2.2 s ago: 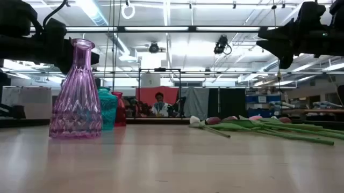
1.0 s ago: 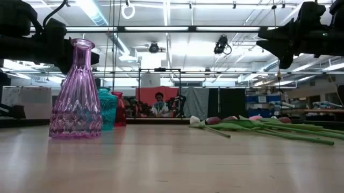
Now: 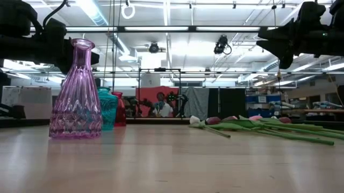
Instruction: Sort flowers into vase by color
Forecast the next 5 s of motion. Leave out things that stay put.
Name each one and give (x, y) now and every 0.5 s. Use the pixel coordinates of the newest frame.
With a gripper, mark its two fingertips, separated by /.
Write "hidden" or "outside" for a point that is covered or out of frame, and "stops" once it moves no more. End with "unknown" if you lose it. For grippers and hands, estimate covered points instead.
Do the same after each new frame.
robot's left gripper: (98, 61)/(99, 58) (99, 56)/(99, 51) (97, 38)/(97, 30) (105, 43)/(103, 34) (137, 31)/(137, 22) (174, 14)/(176, 4) (190, 44)/(197, 37) (218, 51)/(228, 45) (220, 87)/(231, 83) (195, 113)/(207, 110) (206, 116)/(217, 112)
robot's right gripper: (258, 36)/(256, 43) (258, 36)/(256, 43) (258, 36)/(256, 43) (259, 30)/(257, 38) (262, 21)/(259, 30) (263, 23)/(259, 32) (260, 21)/(256, 29) (256, 32)/(253, 38) (254, 42)/(253, 48) stops

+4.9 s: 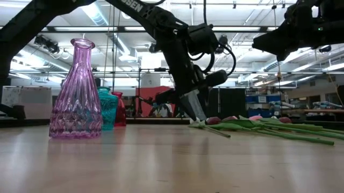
white tulip: (206, 126) (206, 126) (206, 126) (203, 126) (197, 125) (201, 112) (196, 61) (192, 52) (189, 54) (175, 50) (156, 44)
dark pink tulip: (263, 131) (263, 131) (263, 131) (265, 131) (269, 131) stops
robot's left gripper: (196, 119)/(208, 117) (244, 97)/(255, 87) (212, 123)/(224, 119) (200, 124)/(211, 121) (197, 132)/(199, 132) (197, 112)/(197, 112) (177, 61)/(177, 61) (190, 32)/(190, 32) (205, 58)/(205, 58) (165, 47)/(165, 47) (153, 51)/(153, 51)
robot's right gripper: (253, 42)/(252, 47) (252, 42)/(251, 46) (251, 40)/(251, 45) (251, 40)/(251, 44) (251, 39)/(251, 44) (251, 40)/(251, 44) (252, 41)/(251, 44) (252, 41)/(251, 45) (253, 49)/(252, 52) (251, 23)/(251, 27) (235, 42)/(236, 46)

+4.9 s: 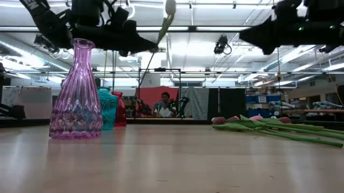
white tulip: (157, 43) (147, 45) (135, 37) (126, 42) (121, 49) (126, 60) (127, 70) (127, 74) stops
robot's left gripper: (157, 46)/(157, 46) (150, 47)/(150, 47) (134, 35)/(134, 35) (127, 42)/(127, 42) (122, 50)/(122, 50) (126, 61)/(126, 61) (123, 69)/(126, 68) (135, 74)/(139, 73) (158, 76)/(162, 73) (187, 82)/(192, 79) (205, 104)/(213, 100)
robot's right gripper: (238, 35)/(238, 39) (231, 43)/(233, 46) (231, 44)/(234, 47) (231, 44)/(233, 47) (231, 43)/(233, 47) (229, 50)/(231, 53) (229, 57)/(231, 59) (229, 58)/(232, 61) (229, 58)/(232, 61) (230, 65)/(232, 67) (241, 59)/(243, 61)

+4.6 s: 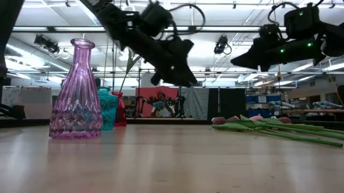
coral pink tulip: (275, 127) (275, 127) (275, 127) (276, 127) (272, 122) (252, 110) (225, 98) (215, 115) (213, 119) stops
light pink tulip: (293, 125) (293, 125) (293, 125) (293, 126) (301, 124) (302, 116) (276, 104) (252, 115) (249, 125) stops
white tulip: (285, 124) (285, 124) (285, 124) (285, 125) (282, 122) (267, 109) (243, 94) (205, 116) (195, 125) stops
dark pink tulip: (269, 131) (269, 131) (269, 131) (270, 131) (269, 132) (266, 131) (263, 131) (254, 131) stops
red tulip: (307, 127) (307, 127) (307, 127) (307, 127) (318, 127) (333, 127) stops
robot's left gripper: (191, 87)/(197, 83) (213, 104)/(221, 100) (245, 107)/(255, 100) (253, 133)/(266, 128) (248, 134)/(249, 134) (211, 101)/(211, 101) (192, 44)/(192, 44) (158, 37)/(158, 37) (187, 75)/(190, 74) (207, 100)/(215, 98) (214, 112)/(222, 111)
robot's right gripper: (231, 60)/(233, 62) (242, 61)/(244, 63) (242, 63)/(245, 64) (241, 62)/(243, 63) (240, 62)/(242, 63) (241, 63)/(243, 65) (241, 63)/(243, 65) (240, 61)/(242, 63) stops

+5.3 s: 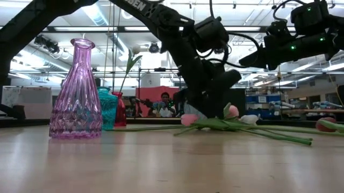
coral pink tulip: (212, 120) (211, 94) (207, 60) (187, 29) (161, 23) (132, 24) (127, 28) (130, 33) (127, 26) (125, 38) (121, 49)
light pink tulip: (245, 126) (238, 112) (225, 94) (205, 99) (206, 121) (206, 125) stops
robot's left gripper: (212, 120)/(221, 119) (213, 117)/(214, 117) (203, 63)/(204, 63) (190, 28)/(191, 27) (167, 25)/(167, 25) (135, 27)/(135, 26) (127, 33)/(127, 33) (134, 36)/(134, 35) (133, 25)/(133, 24) (129, 38)/(129, 37) (124, 56)/(124, 55)
robot's right gripper: (239, 62)/(240, 63) (238, 62)/(240, 64) (241, 57)/(242, 59) (241, 58)/(243, 60) (242, 55)/(242, 58) (240, 38)/(241, 42) (229, 36)/(230, 40) (219, 52)/(222, 54) stops

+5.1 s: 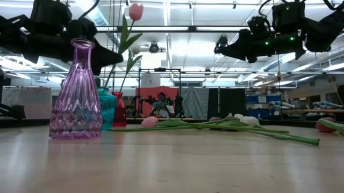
light pink tulip: (205, 125) (205, 125) (205, 125) (205, 125) (205, 125) (205, 125) (205, 125) (204, 125) (193, 74) (182, 23) (155, 2)
robot's left gripper: (124, 60)/(123, 58) (119, 73)/(117, 68) (111, 55)/(109, 51) (96, 53)/(92, 45) (86, 54)/(82, 43) (94, 44)/(90, 33) (94, 44)/(90, 33) (95, 46)/(90, 35) (100, 31)/(92, 21) (108, 5)/outside outside
robot's right gripper: (219, 51)/(222, 53) (219, 52)/(222, 54) (220, 52)/(222, 55) (221, 69)/(222, 73) (231, 90)/(232, 93) (213, 104)/(214, 107) (195, 120)/(198, 120) (210, 134)/(211, 134) (204, 92)/(205, 92) outside outside

